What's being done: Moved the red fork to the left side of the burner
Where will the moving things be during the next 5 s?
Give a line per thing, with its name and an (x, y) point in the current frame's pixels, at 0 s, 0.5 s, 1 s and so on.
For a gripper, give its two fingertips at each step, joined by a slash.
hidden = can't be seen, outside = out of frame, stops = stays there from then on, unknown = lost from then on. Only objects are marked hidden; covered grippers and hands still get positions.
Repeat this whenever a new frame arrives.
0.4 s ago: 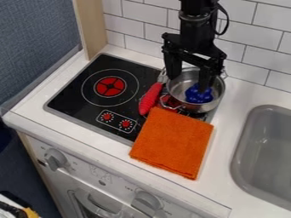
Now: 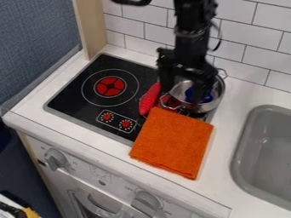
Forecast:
red-handled fork: (154, 92) (154, 92) (154, 92) (154, 92) (154, 93) (155, 93) (145, 85) (120, 62) (100, 63) (94, 70) (95, 71)
steel pot: (196, 90) (196, 90) (196, 90) (198, 89) (201, 89) stops
blue toy berries: (199, 94) (199, 94) (199, 94) (201, 93) (204, 92) stops
black robot gripper: (166, 92)/(195, 104) (152, 88)/(181, 100) (137, 84)/(166, 97) (132, 89)/(159, 100) (134, 97)/(162, 106) (140, 101)/(160, 107) (132, 92)/(148, 97) (105, 69)/(120, 73) (86, 71)/(101, 75) (80, 76)/(95, 80) (79, 72)/(98, 77)

